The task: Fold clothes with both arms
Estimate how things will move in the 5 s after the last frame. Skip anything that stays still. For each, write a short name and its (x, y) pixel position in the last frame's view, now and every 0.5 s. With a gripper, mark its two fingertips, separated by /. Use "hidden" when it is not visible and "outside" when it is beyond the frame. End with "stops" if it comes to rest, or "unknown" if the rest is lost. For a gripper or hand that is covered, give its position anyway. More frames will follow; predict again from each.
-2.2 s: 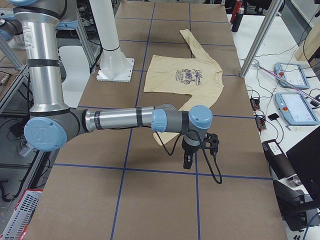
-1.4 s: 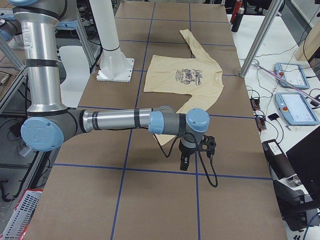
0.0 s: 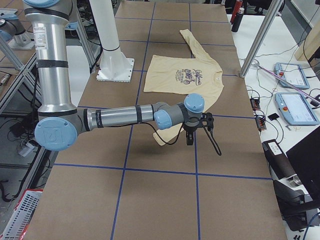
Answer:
robot's right gripper: (187, 127)/(188, 142) (176, 124)/(175, 138) (170, 127)/(169, 140) (161, 130)/(160, 143) (160, 130)/(159, 142) (160, 132)/(159, 145) (160, 135)/(160, 144) (160, 134)/(160, 140) (162, 131)/(162, 131) (175, 110)/(175, 110) (192, 80)/(192, 80)

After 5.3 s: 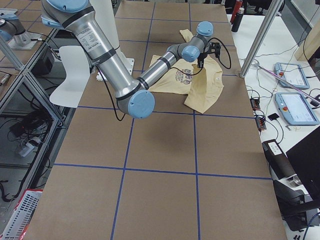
robot's left gripper: outside/(186, 3) outside/(186, 4) (189, 1)/(186, 4) (190, 1)/(188, 5) (190, 1)/(188, 5) (190, 1)/(188, 5) (191, 1)/(189, 5) (190, 11)/(189, 14) (188, 21)/(188, 25) (186, 26)/(186, 31) (185, 28)/(185, 32)
robot's right gripper: (198, 68)/(198, 68) (205, 52)/(205, 53) (202, 54)/(202, 54) (203, 58)/(203, 59) (202, 56)/(203, 59) (205, 48)/(205, 57) (205, 50)/(204, 60) (207, 52)/(207, 61) (204, 63)/(205, 73) (201, 68)/(203, 78) (201, 69)/(202, 79)

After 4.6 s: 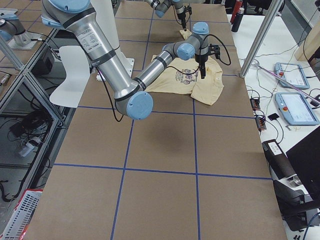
robot's left gripper: (185, 27)/(185, 32) (185, 28)/(185, 32) (185, 29)/(185, 33) (185, 30)/(185, 34) (185, 31)/(185, 33) (184, 32)/(184, 33) (183, 32)/(183, 33) (189, 30)/(189, 30) (202, 30)/(202, 30) (207, 32)/(207, 32) (205, 46)/(206, 46)
robot's right gripper: (201, 68)/(203, 78) (201, 69)/(202, 79) (201, 69)/(202, 79) (201, 68)/(203, 78) (201, 67)/(203, 77) (201, 68)/(202, 78) (201, 69)/(203, 79) (203, 74)/(204, 85) (204, 85)/(205, 95) (203, 94)/(206, 104) (203, 96)/(206, 107)

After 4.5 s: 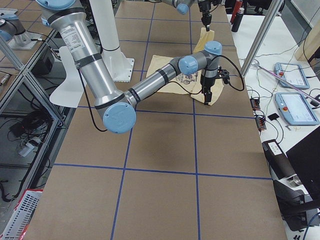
robot's left gripper: (207, 32)/(207, 32) (205, 46)/(206, 46) (202, 57)/(203, 57) (196, 69)/(196, 69) (193, 72)/(193, 72) (194, 69)/(196, 68) (194, 67)/(197, 65) (187, 57)/(189, 56) (182, 47)/(183, 47) (177, 40)/(178, 41) (176, 38)/(177, 39)
robot's right gripper: (203, 94)/(206, 104) (203, 96)/(206, 107) (203, 97)/(206, 108) (203, 98)/(206, 109) (203, 98)/(206, 109) (203, 99)/(206, 109) (204, 96)/(206, 107) (196, 87)/(197, 98) (181, 79)/(180, 91) (167, 76)/(165, 86) (155, 78)/(152, 88)

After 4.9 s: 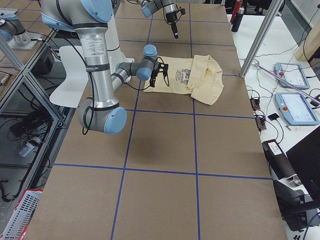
robot's left gripper: (176, 38)/(177, 39) (175, 37)/(176, 38) (176, 37)/(176, 38) (176, 37)/(177, 38) (176, 37)/(177, 38) (176, 38)/(177, 38) (176, 38)/(176, 39) (167, 44)/(168, 47) (158, 50)/(158, 55) (157, 52)/(157, 57) (156, 53)/(156, 58)
robot's right gripper: (156, 77)/(154, 87) (151, 82)/(148, 92) (147, 83)/(145, 93) (146, 86)/(144, 94) (146, 88)/(145, 94) (144, 88)/(144, 90) (144, 88)/(144, 88) (146, 87)/(146, 87) (148, 87)/(148, 87) stops

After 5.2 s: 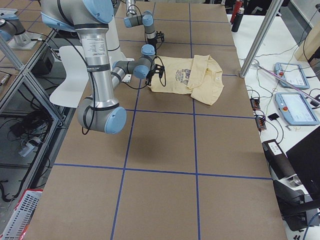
yellow long-sleeve shirt: (189, 77) (189, 77) (189, 77) (189, 77) (189, 77) (189, 77) (189, 77) (189, 77) (184, 76) (177, 75) (179, 74)
robot's left gripper: (156, 54)/(156, 58) (155, 54)/(156, 59) (155, 54)/(155, 59) (155, 55)/(155, 59) (154, 56)/(154, 58) (154, 57)/(154, 57) (154, 56)/(154, 56) (154, 54)/(154, 54) (144, 52)/(144, 52) (136, 51)/(136, 51) (146, 48)/(146, 48)
robot's right gripper: (150, 85)/(150, 85) (150, 85)/(150, 85) (150, 85)/(150, 85) (150, 85)/(150, 85) (150, 85)/(150, 85) (150, 85)/(150, 85) (151, 85)/(151, 85) (150, 84)/(150, 84) (140, 84)/(140, 84) (133, 83)/(133, 83) (146, 79)/(146, 79)

